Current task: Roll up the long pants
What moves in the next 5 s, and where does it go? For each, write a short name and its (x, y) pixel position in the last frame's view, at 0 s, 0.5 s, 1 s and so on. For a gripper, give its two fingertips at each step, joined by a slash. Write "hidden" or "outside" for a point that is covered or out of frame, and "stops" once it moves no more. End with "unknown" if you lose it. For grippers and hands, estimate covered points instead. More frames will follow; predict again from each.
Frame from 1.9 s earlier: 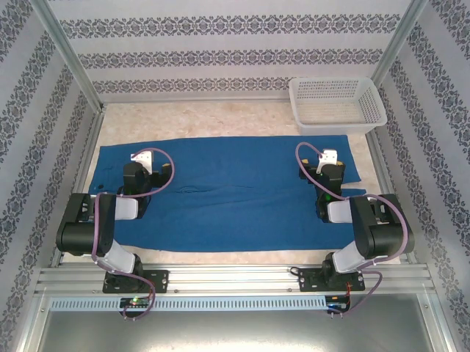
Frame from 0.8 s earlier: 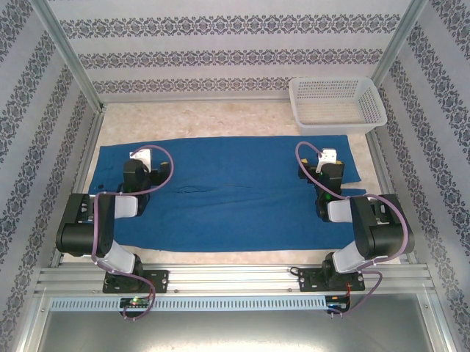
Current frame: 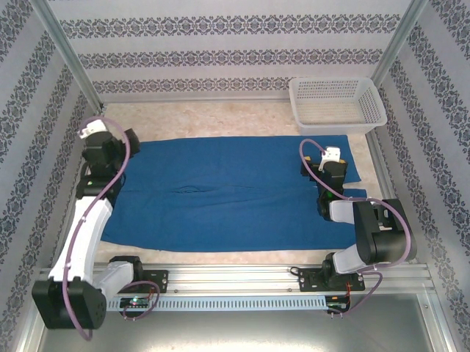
robot's left gripper: (99, 146)/(127, 134) (101, 171)/(124, 153) (88, 233)/(96, 205) (93, 250)/(95, 223) (92, 247)/(94, 227) (87, 219)/(87, 219) (88, 210)/(88, 210) (90, 205)/(90, 205) (89, 200)/(89, 200) (90, 201)/(90, 201) (88, 197)/(88, 197)
robot's right gripper: (310, 158)/(335, 160) (320, 133)/(347, 138) (322, 145)/(347, 152) (322, 149)/(346, 156) (328, 161)/(350, 169) (343, 177)/(365, 189) (343, 197)/(343, 197) (330, 209)/(331, 209) (325, 219)/(326, 219) (329, 200)/(329, 201) (331, 182)/(331, 182)

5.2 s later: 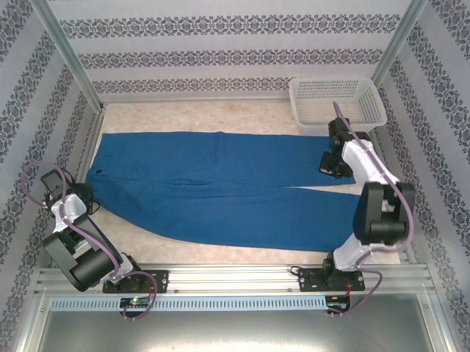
blue long pants: (228, 188) (228, 188) (228, 186) (226, 181) stops
robot's left gripper: (88, 196)/(88, 196) (89, 198)/(89, 198) (93, 197)/(93, 197) (94, 197)/(94, 197) (98, 192)/(98, 192) (102, 190)/(102, 189) (103, 186)/(103, 185) (100, 184)/(100, 184) stops
robot's right gripper: (334, 175)/(334, 175) (328, 213)/(329, 213) (327, 213)/(327, 213) (325, 192)/(325, 192) (328, 183)/(328, 183) (339, 183)/(358, 203) (342, 210)/(355, 231) (353, 214)/(361, 232) (354, 214)/(362, 232) (361, 189)/(372, 210) (356, 193)/(367, 214)

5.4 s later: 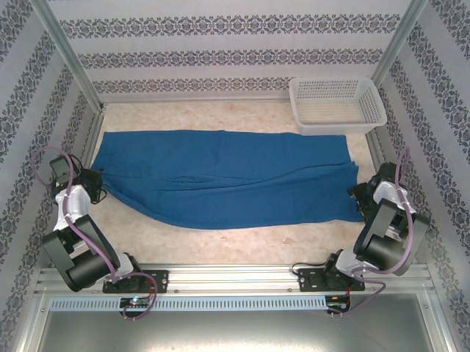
blue long pants: (225, 178) (225, 178) (225, 178) (225, 178) (225, 183) (224, 190) (222, 188) (227, 176) (231, 169) (228, 168) (226, 166)
robot's left gripper: (99, 182)/(99, 182) (99, 182)/(99, 182) (99, 182)/(99, 182) (99, 182)/(99, 182) (99, 182)/(100, 182) (94, 214)/(94, 214) (89, 216)/(89, 216) (83, 197)/(83, 197) (83, 188)/(83, 187) (85, 177)/(86, 177) (91, 167)/(91, 166)
robot's right gripper: (353, 197)/(364, 217) (352, 201)/(363, 222) (352, 209)/(360, 222) (357, 215)/(358, 216) (361, 198)/(362, 199) (368, 200)/(369, 200) (377, 187)/(378, 188) (377, 166)/(377, 167) (369, 141)/(370, 141) (363, 137)/(364, 137) (359, 138)/(359, 138)

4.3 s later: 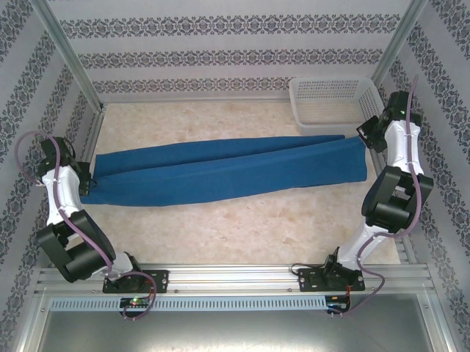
blue long pants: (229, 168) (227, 167) (227, 165) (228, 165) (228, 165) (228, 165) (229, 172) (230, 180) (231, 184) stops
robot's left gripper: (84, 183)/(84, 183) (89, 171)/(89, 171) (92, 159)/(92, 159) (87, 164)/(91, 145) (87, 152)/(87, 152) (116, 167)/(116, 167) (120, 169)/(120, 168) (120, 183)/(120, 183) (113, 192)/(113, 192) (111, 189)/(111, 189) (109, 186)/(109, 186)
robot's right gripper: (365, 139)/(365, 140) (361, 136)/(362, 136) (357, 134)/(358, 135) (356, 126)/(366, 135) (357, 136)/(358, 136) (314, 151)/(314, 151) (295, 171)/(296, 171) (301, 190)/(301, 190) (306, 189)/(307, 189) (302, 173)/(302, 173) (304, 164)/(305, 164)

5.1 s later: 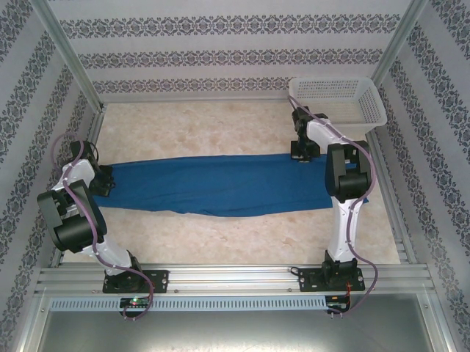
robot's left gripper: (109, 186)/(109, 186) (109, 185)/(109, 185) (109, 186)/(109, 186) (113, 188)/(113, 188) (133, 197)/(133, 197) (131, 196)/(131, 196) (132, 185)/(132, 185) (136, 167)/(136, 167) (135, 169)/(135, 169) (116, 183)/(116, 183) (114, 185)/(114, 185)
robot's right gripper: (304, 161)/(305, 161) (307, 151)/(307, 152) (304, 168)/(304, 169) (287, 175)/(288, 175) (279, 173)/(279, 173) (272, 177)/(273, 176) (267, 190)/(267, 190) (251, 205)/(251, 204) (258, 196)/(259, 196) (268, 189)/(274, 188) (332, 149)/(355, 158)

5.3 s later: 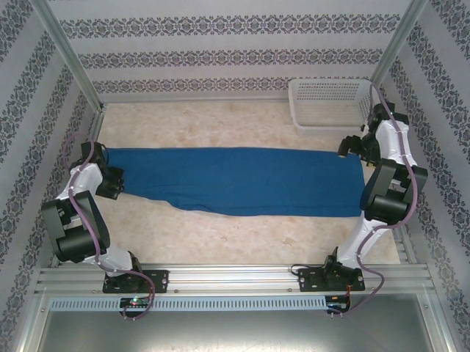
blue long pants: (236, 180) (236, 180) (236, 180) (236, 180) (236, 181) (236, 182) (237, 179) (243, 176) (246, 174) (232, 174) (222, 175)
robot's left gripper: (120, 188)/(120, 188) (124, 185)/(124, 185) (122, 179)/(122, 179) (116, 178)/(116, 177) (116, 178)/(116, 178) (115, 178)/(115, 178) (116, 179)/(116, 179) (118, 180)/(118, 180) (118, 179)/(118, 179) stops
robot's right gripper: (343, 156)/(366, 165) (324, 178)/(347, 182) (321, 183)/(344, 185) (322, 182)/(342, 184) (323, 183)/(331, 184) (327, 184)/(328, 184) (330, 170)/(331, 170) (339, 162)/(339, 163) (355, 154)/(356, 154) (306, 134)/(307, 134) (258, 137)/(258, 137)

